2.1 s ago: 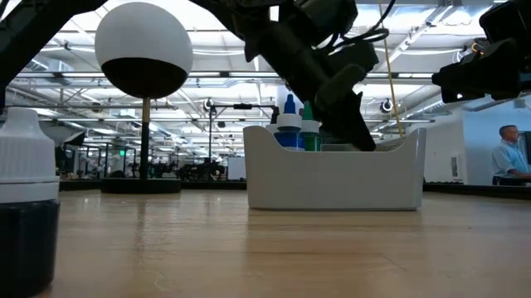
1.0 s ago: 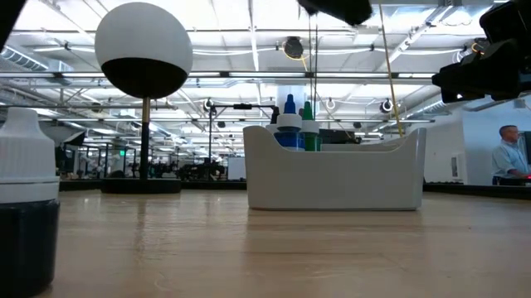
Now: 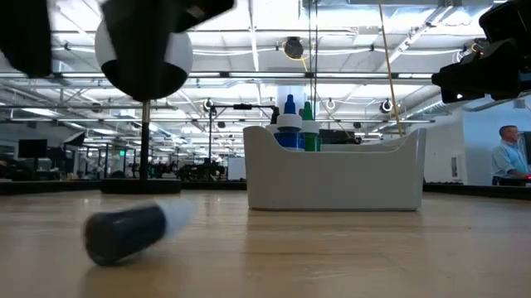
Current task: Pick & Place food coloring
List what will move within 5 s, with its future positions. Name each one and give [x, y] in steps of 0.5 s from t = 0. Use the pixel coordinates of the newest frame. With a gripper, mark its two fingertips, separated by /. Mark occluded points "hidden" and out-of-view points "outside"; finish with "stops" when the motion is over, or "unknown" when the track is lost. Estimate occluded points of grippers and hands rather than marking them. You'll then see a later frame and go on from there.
dark food coloring bottle with white cap: [137, 231] [163, 233] [146, 232] [153, 233] stops
robot's left gripper: [143, 109]/[30, 88] [126, 89]/[91, 79] [152, 126]/[150, 125] [120, 83]/[115, 82] [119, 124]/[115, 124] [118, 142]/[114, 142] [131, 145]/[128, 145] [131, 145]/[128, 145] [131, 145]/[128, 145] [130, 147]/[127, 147] [128, 152]/[125, 152]
robot's right gripper: [435, 84]/[435, 84] [432, 70]/[432, 70] [370, 61]/[370, 61] [282, 44]/[282, 44] outside outside outside outside outside outside outside

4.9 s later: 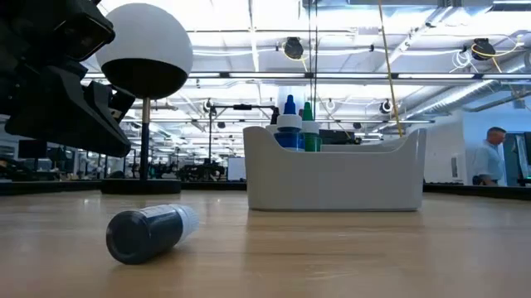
robot's left gripper: [128, 151]/[125, 151] [128, 152]/[125, 152] [128, 153]/[125, 153] [126, 157]/[123, 157] [126, 157]/[123, 157] [126, 157]/[123, 157] [127, 157]/[123, 157] [165, 21]/[164, 20] [207, 117]/[204, 106] [146, 194]/[175, 161] [108, 255]/[173, 241]
robot's right gripper: outside [344, 97]/[342, 98] [339, 151]/[337, 150] [341, 155]/[339, 154] [339, 153]/[337, 152] [354, 90]/[352, 91] [414, 66]/[414, 67] [421, 69]/[421, 69] [421, 73]/[421, 73] stops

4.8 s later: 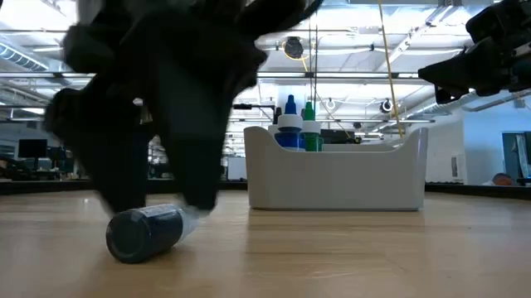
dark food coloring bottle with white cap: [151, 233] [154, 229] [152, 221] [222, 211] [278, 17] [307, 12] [305, 10] [311, 13] [311, 16] [308, 19] [334, 13]
robot's left gripper: [140, 233]/[203, 216] [111, 268]/[158, 267] [134, 263]/[136, 272] [211, 232]/[211, 234] [283, 37]/[286, 19] [312, 25]/[316, 8] [314, 25]/[317, 8] [316, 30]/[320, 14] [315, 34]/[319, 19] [315, 30]/outside [197, 31]/[187, 7]
robot's right gripper: [421, 75]/[421, 75] [421, 76]/[421, 76] [421, 76]/[421, 76] [422, 74]/[422, 74] [461, 37]/[461, 37] outside [338, 30]/outside [317, 37]/[307, 11] [313, 29]/[309, 17] [315, 28]/[311, 18] [343, 54]/[339, 46]

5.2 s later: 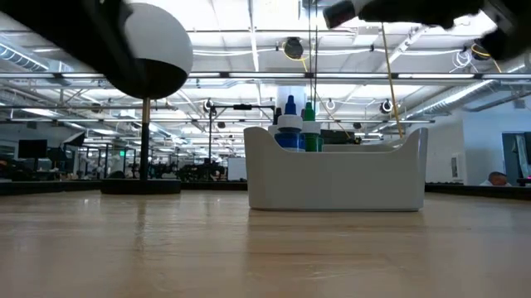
dark food coloring bottle with white cap: [347, 10] [355, 79] [349, 143] [348, 160] hidden [352, 163] hidden hidden hidden hidden hidden
robot's left gripper: [152, 84]/[137, 81] [133, 193]/[131, 194] [136, 194]/[133, 197] [137, 194]/[133, 196] [143, 188]/[139, 190] [146, 188]/[142, 190] [212, 35]/[211, 35] outside outside [99, 4]/[99, 4] [119, 54]/[119, 54]
robot's right gripper: [353, 15]/[350, 10] [360, 80]/[355, 79] [357, 148]/[352, 146] [355, 157]/[351, 156] [354, 171]/[349, 170] [358, 168]/[347, 165] [340, 10]/[334, 14] outside [413, 14]/[413, 14] [414, 42]/[414, 42] [410, 68]/[410, 68]

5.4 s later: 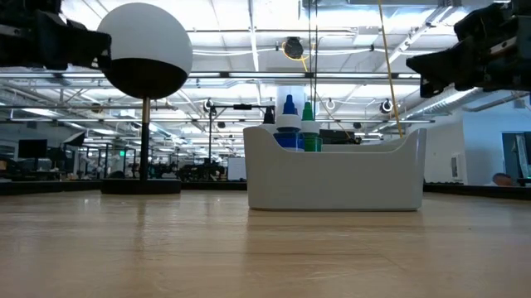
robot's left gripper: [111, 40]/[111, 40] [106, 55]/[106, 55] [109, 64]/[108, 63] stops

